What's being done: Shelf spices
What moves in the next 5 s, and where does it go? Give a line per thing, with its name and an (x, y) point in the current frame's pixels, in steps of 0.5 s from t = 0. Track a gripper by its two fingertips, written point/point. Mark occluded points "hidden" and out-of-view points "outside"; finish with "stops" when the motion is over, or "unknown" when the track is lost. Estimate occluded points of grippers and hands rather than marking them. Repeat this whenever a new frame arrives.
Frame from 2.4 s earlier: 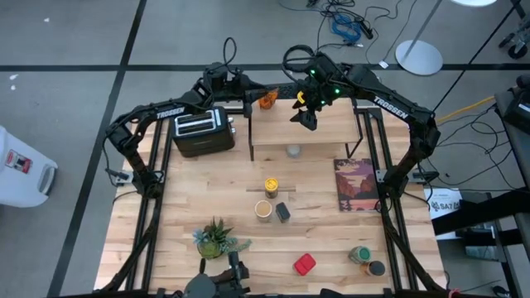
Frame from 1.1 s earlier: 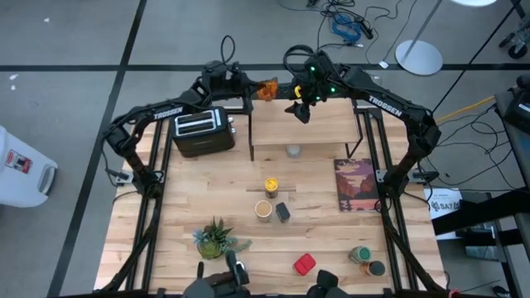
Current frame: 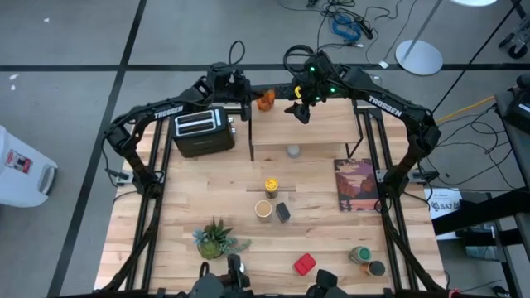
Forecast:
robot's left gripper: (264, 96)/(264, 96) (264, 95)/(265, 98) (265, 91)/(266, 97) (263, 86)/(265, 93) (256, 75)/(258, 83) (248, 84)/(250, 93) (251, 129)/(250, 138) (250, 165)/(248, 174) (249, 181)/(248, 190) stops
robot's right gripper: (285, 110)/(288, 100) (285, 110)/(288, 100) (286, 110)/(289, 100) (286, 110)/(289, 100) (286, 110)/(289, 100) (290, 107)/(293, 97) (306, 116)/(308, 105) (309, 156)/(307, 143) (299, 183)/(295, 171) (284, 191)/(281, 179) (279, 199)/(275, 187)

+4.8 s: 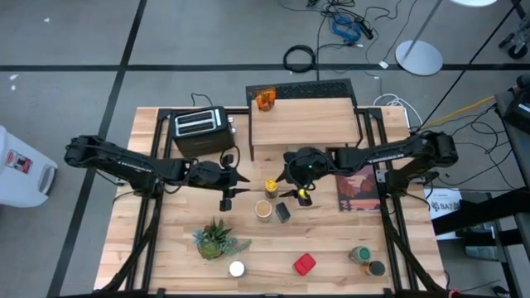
spice jar with tan lid: (263, 211) (263, 211) (263, 211) (263, 211) (263, 211) (263, 210) (262, 204) (268, 174) (278, 143) (299, 113) (310, 102)
robot's left gripper: (250, 182)/(250, 190) (250, 183)/(249, 191) (249, 189)/(249, 198) (249, 190)/(248, 198) (249, 190)/(248, 198) (249, 190)/(248, 198) (249, 188)/(249, 196) (249, 174)/(250, 182) (252, 163)/(254, 172) stops
robot's right gripper: (279, 195)/(276, 182) (274, 212)/(269, 199) (269, 218)/(263, 200) (264, 221)/(257, 203) (262, 219)/(256, 200) (262, 216)/(257, 203) (260, 212)/(256, 199) (264, 177)/(265, 163) (271, 148)/(276, 134) (297, 112)/(306, 101) (305, 106)/(314, 97)

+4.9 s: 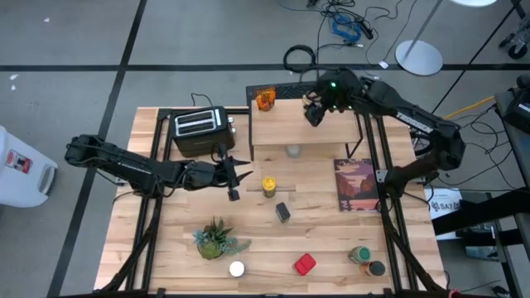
spice jar with tan lid: (311, 102) (306, 102) (305, 104) (303, 106) (307, 106) (311, 105) (304, 101) (300, 100) (297, 100) stops
robot's right gripper: (305, 106)/(314, 96) (300, 105)/(309, 97) (299, 109)/(308, 100) (297, 113)/(305, 102) (301, 113)/(308, 102) (303, 109)/(311, 97) (299, 103)/(307, 93) (296, 99)/(304, 89) (292, 100)/(300, 90) (290, 100)/(297, 90) (288, 102)/(295, 90)

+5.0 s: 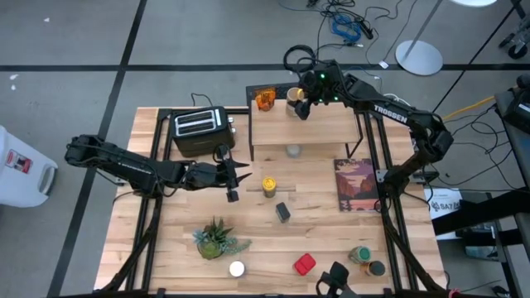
robot's left gripper: (250, 165)/(252, 174) (250, 166)/(252, 174) (252, 173)/(253, 182) (255, 192)/(253, 201) (255, 190)/(253, 199) (255, 185)/(254, 194) (256, 181)/(256, 190) (256, 190)/(255, 198) (255, 201)/(253, 210) (255, 212)/(253, 222) (261, 216)/(259, 225)
robot's right gripper: (288, 102)/(295, 90) (288, 98)/(296, 86) (298, 96)/(305, 82) (317, 160)/(314, 144) (336, 210)/(328, 195) (338, 246)/(328, 232) (334, 263)/(323, 249) (326, 268)/(316, 254) (323, 272)/(313, 256) (317, 272)/(307, 256) (312, 273)/(303, 258)

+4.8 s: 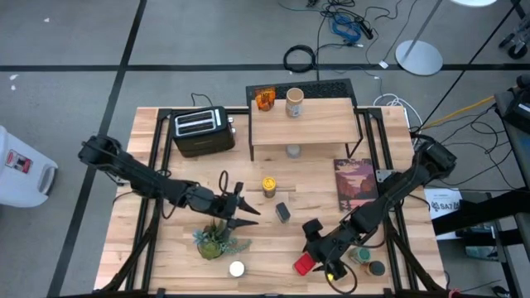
red-lidded spice tin: (305, 264) (305, 267) (301, 266) (294, 274) (286, 282) stops
robot's left gripper: (260, 216)/(258, 225) (263, 216)/(261, 225) (263, 214)/(261, 224) (263, 214)/(261, 223) (264, 227)/(261, 237) (275, 249)/(269, 257) (264, 253)/(255, 267) (244, 261)/(237, 277) (270, 265)/(261, 280) (280, 259)/(272, 273) (283, 256)/(275, 270)
robot's right gripper: (312, 271)/(303, 255) (312, 272)/(303, 256) (307, 268)/(301, 258) (305, 265)/(303, 261) (309, 266)/(305, 258) (312, 271)/(306, 257) (316, 276)/(309, 261) (315, 276)/(309, 261) (314, 275)/(307, 260) (314, 289)/(306, 274) (309, 293)/(302, 279)

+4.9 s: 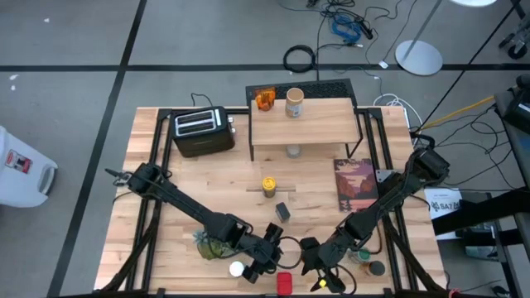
red-lidded spice tin: (284, 283) (284, 283) (285, 282) (285, 278) (284, 272) (286, 267) (284, 264) (281, 261) stops
robot's left gripper: (283, 255)/(275, 269) (283, 261)/(276, 275) (286, 263)/(279, 278) (290, 252)/(284, 266) (289, 234)/(284, 249) (279, 243)/(275, 259) (279, 246)/(273, 261) (279, 247)/(272, 260) stops
robot's right gripper: (310, 291)/(302, 277) (306, 296)/(298, 285) (302, 296)/(295, 285) (295, 290)/(288, 277) (295, 284)/(288, 271) (302, 278)/(295, 264) (305, 285)/(300, 271) (291, 270)/(286, 256) (285, 267)/(280, 253) (290, 264)/(286, 250) (298, 270)/(294, 256)

